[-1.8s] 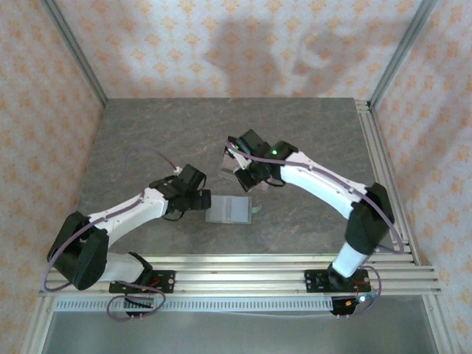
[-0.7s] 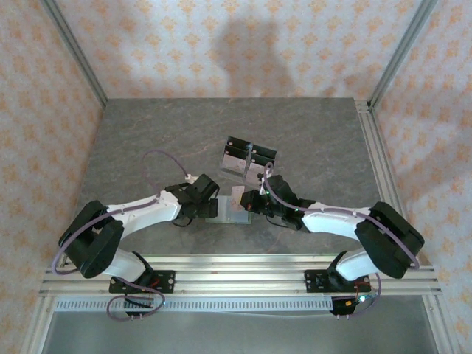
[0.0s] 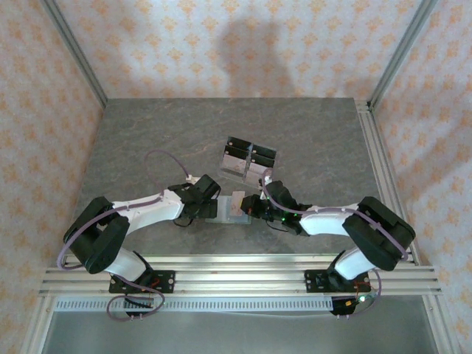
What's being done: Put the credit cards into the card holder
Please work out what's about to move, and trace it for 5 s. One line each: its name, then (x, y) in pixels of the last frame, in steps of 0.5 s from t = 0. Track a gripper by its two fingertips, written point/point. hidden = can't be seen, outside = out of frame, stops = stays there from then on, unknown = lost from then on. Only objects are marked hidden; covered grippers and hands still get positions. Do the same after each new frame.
robot's right gripper: (241, 204)/(241, 204) (239, 205)/(239, 205) (236, 206)/(236, 206) (238, 209)/(238, 209) (239, 208)/(239, 208) (238, 208)/(238, 208) (235, 209)/(235, 209) (235, 207)/(235, 207) stops

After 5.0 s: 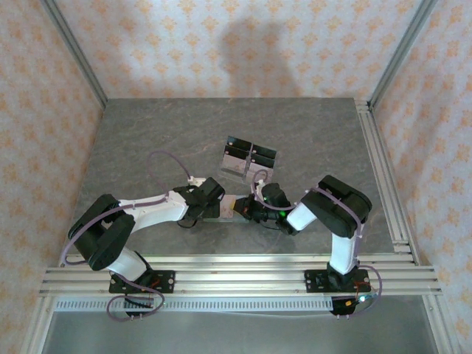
robot's left gripper: (186, 207)/(211, 207) (184, 208)/(210, 207) (184, 208)/(210, 207) (177, 202)/(204, 200) (172, 204)/(199, 201) (171, 209)/(198, 208) (172, 211)/(199, 209) (174, 211)/(200, 209) (172, 212)/(199, 209) stops
robot's right gripper: (231, 207)/(231, 207) (233, 209)/(233, 209) (230, 207)/(231, 208) (228, 206)/(234, 208) (232, 200)/(239, 201) (240, 205)/(241, 205) (238, 207)/(238, 207) (234, 207)/(234, 207) (229, 206)/(229, 206) stops

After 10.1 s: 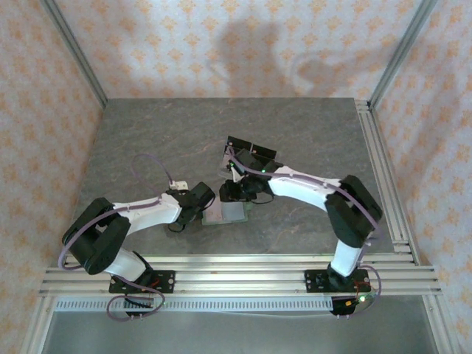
robot's left gripper: (165, 212)/(191, 208) (167, 212)/(193, 209) (169, 211)/(195, 208) (170, 211)/(196, 207) (171, 211)/(196, 207) (170, 210)/(196, 206) (166, 204)/(193, 198) (166, 208)/(193, 201) (182, 213)/(208, 210) (190, 217)/(215, 217) (188, 217)/(214, 216)
robot's right gripper: (223, 198)/(231, 198) (232, 199)/(242, 198) (233, 202)/(242, 201) (231, 203)/(241, 202) (225, 203)/(233, 204) (220, 204)/(228, 205) (208, 203)/(216, 203) (204, 203)/(212, 204) (204, 204)/(212, 205) (204, 204)/(212, 205) (202, 200)/(210, 201)

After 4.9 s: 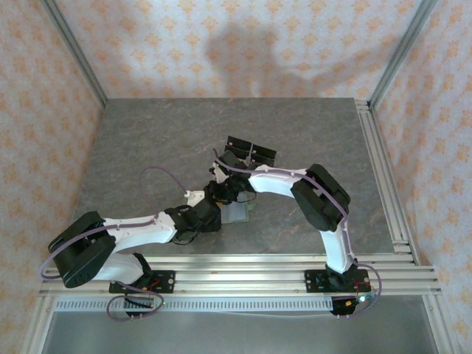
robot's left gripper: (189, 217)/(214, 217) (187, 215)/(213, 214) (178, 210)/(205, 206) (170, 212)/(197, 207) (170, 213)/(197, 208) (172, 204)/(200, 199) (169, 195)/(196, 189) stops
robot's right gripper: (203, 202)/(211, 203) (212, 181)/(221, 182) (215, 199)/(224, 201) (203, 202)/(212, 204) (198, 196)/(207, 198) (239, 163)/(249, 161) (257, 175)/(265, 170) (257, 180)/(263, 175) (258, 177)/(262, 174) (256, 178)/(259, 176) (254, 179)/(256, 177)

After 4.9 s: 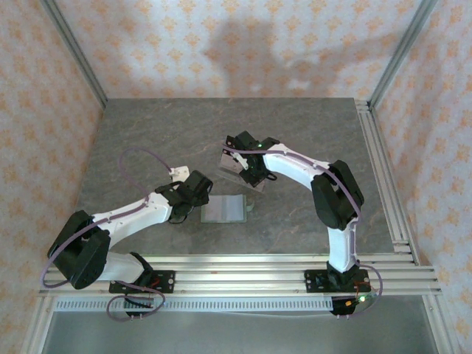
pink patterned credit card: (253, 181) (252, 180) (252, 178) (254, 174) (248, 170) (240, 177) (236, 192) (232, 198) (230, 202) (228, 203) (227, 206)
robot's left gripper: (172, 196)/(198, 191) (172, 196)/(198, 191) (172, 195)/(199, 190) (173, 195)/(199, 190) (172, 196)/(198, 191) (175, 201)/(201, 198) (182, 209)/(208, 210) stops
robot's right gripper: (254, 179)/(257, 177) (254, 178)/(254, 178) (253, 176)/(253, 176) (252, 171)/(252, 171) (251, 164)/(251, 164) (245, 176)/(245, 176) (241, 192)/(241, 192) (237, 199)/(237, 199) (236, 202)/(236, 202) (234, 204)/(234, 204) (233, 206)/(233, 206)

